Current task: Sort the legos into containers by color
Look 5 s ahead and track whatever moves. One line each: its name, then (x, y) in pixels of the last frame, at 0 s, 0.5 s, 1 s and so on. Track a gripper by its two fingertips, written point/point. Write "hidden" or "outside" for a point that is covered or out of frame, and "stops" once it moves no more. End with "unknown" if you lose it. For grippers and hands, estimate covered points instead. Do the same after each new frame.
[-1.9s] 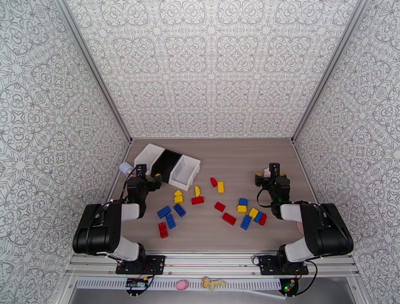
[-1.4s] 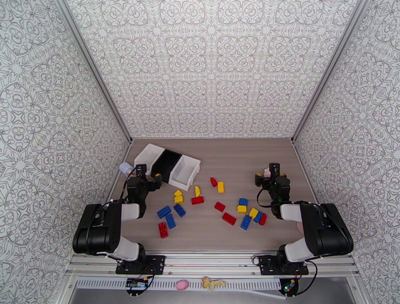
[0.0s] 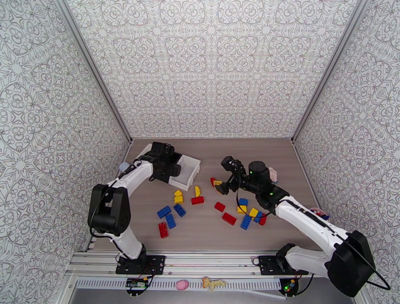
white and black three-bin container: (167, 166) (167, 166) (171, 163) (181, 159) (197, 156) (206, 154) stops
left gripper: (159, 167)/(179, 170) (167, 168)/(176, 171) (173, 165)/(179, 167) (187, 160)/(193, 161) (205, 157)/(210, 158) (214, 154)/(223, 156) (198, 156)/(221, 160) (209, 176)/(221, 193) (211, 182)/(223, 201) stops
right gripper: (215, 183)/(233, 165) (215, 182)/(233, 164) (216, 181)/(235, 162) (219, 179)/(240, 160) (224, 177)/(247, 161) (231, 173)/(258, 161) (238, 179)/(264, 178) (238, 192)/(258, 193) (237, 199)/(253, 200) (237, 201)/(250, 202) (236, 195)/(246, 196)

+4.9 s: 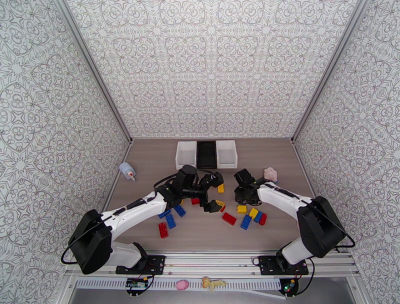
left gripper: (212, 184)/(223, 205) (207, 181)/(219, 201) (202, 179)/(216, 198) (185, 177)/(206, 185) (173, 184)/(193, 186) (171, 190)/(188, 189) (172, 194)/(186, 193) (173, 198)/(184, 197) (175, 181)/(185, 180) (178, 160)/(189, 160) (180, 159)/(192, 160)
right gripper: (238, 200)/(248, 201) (230, 176)/(239, 177) (222, 153)/(231, 154) (222, 154)/(242, 152) (212, 174)/(229, 161) (209, 180)/(224, 164) (208, 181)/(222, 166) (207, 183)/(220, 167) (206, 181)/(220, 166) (206, 179)/(222, 164) (208, 177)/(224, 164)

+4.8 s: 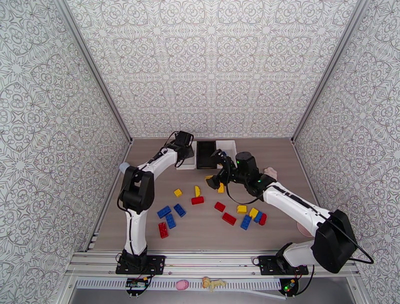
left gripper: (180, 155)/(190, 154) (179, 166)/(195, 168) (179, 176)/(200, 181) (189, 191)/(206, 206) (188, 191)/(206, 205) (188, 190)/(205, 204) (188, 190)/(205, 203) (185, 187)/(203, 200) (184, 185)/(202, 197) (184, 184)/(202, 195) (175, 182)/(197, 184)
right gripper: (207, 178)/(223, 163) (209, 175)/(226, 165) (211, 173)/(229, 166) (210, 179)/(224, 175) (209, 181)/(219, 179) (210, 181)/(219, 179) (211, 181)/(218, 179) (210, 168)/(218, 166) (207, 155)/(214, 154) (203, 152)/(214, 150) (204, 153)/(222, 149)

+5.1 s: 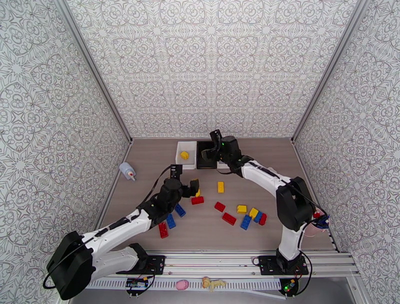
small yellow lego brick: hidden (178, 193) hidden hidden hidden hidden hidden (187, 163) hidden hidden (184, 163)
left gripper: (173, 181)/(196, 181) (171, 190)/(187, 184) (172, 193)/(184, 187) (174, 195)/(181, 191) (175, 193)/(182, 189) (182, 169)/(189, 165) (184, 156)/(191, 153) (179, 158)/(193, 152) (179, 160)/(202, 160) (189, 173)/(208, 185) (198, 184)/(212, 202)
right gripper: (204, 153)/(224, 148) (206, 167)/(222, 157) (207, 170)/(222, 159) (207, 171)/(223, 160) (207, 171)/(223, 159) (208, 171)/(224, 159) (209, 171)/(225, 159) (215, 169)/(235, 161) (221, 169)/(243, 166) (220, 176)/(240, 174) (215, 183)/(232, 183)

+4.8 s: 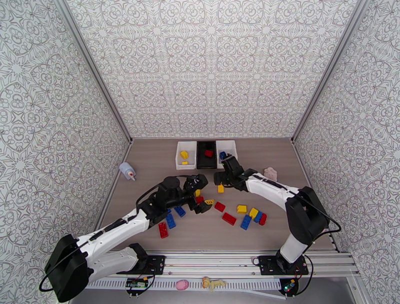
long yellow lego brick: (221, 187) (221, 187) (222, 187) hidden hidden hidden hidden (192, 146) (191, 153) (190, 159) (189, 161)
left gripper: (198, 184)/(212, 202) (198, 185)/(212, 202) (198, 185)/(212, 203) (195, 184)/(209, 201) (188, 181)/(205, 198) (185, 181)/(203, 197) (182, 183)/(200, 197) (171, 179)/(192, 187) (159, 176)/(183, 176) (156, 185)/(176, 181) (156, 200)/(174, 193)
right gripper: (216, 180)/(233, 180) (214, 186)/(229, 186) (217, 186)/(226, 186) (216, 177)/(224, 176) (207, 162)/(215, 161) (200, 152)/(208, 150) (194, 147)/(201, 145) (189, 147)/(196, 144) (187, 149)/(199, 144) (186, 150)/(203, 141) (190, 160)/(205, 149)

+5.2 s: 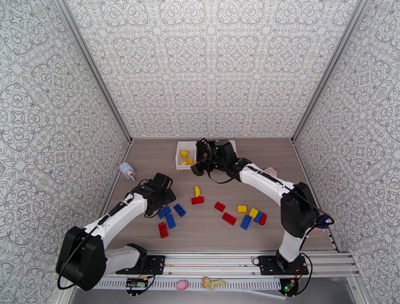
long blue lego brick: (164, 212) (164, 212) hidden hidden hidden hidden (229, 158) stops
left gripper: (157, 206)/(174, 198) (156, 216)/(173, 207) (158, 212)/(172, 204) (170, 194)/(182, 188) (197, 168)/(208, 166) (216, 153)/(227, 151) (216, 149)/(233, 148) (214, 159)/(230, 169) (210, 177)/(223, 195) (201, 200)/(212, 220) (202, 201)/(212, 221)
right gripper: (193, 166)/(206, 154) (194, 170)/(208, 155) (197, 170)/(212, 156) (208, 172)/(224, 159) (224, 174)/(245, 162) (230, 173)/(254, 164) (234, 173)/(260, 167) (239, 178)/(266, 176) (239, 188)/(264, 188) (231, 202)/(252, 203) (233, 206)/(250, 207)

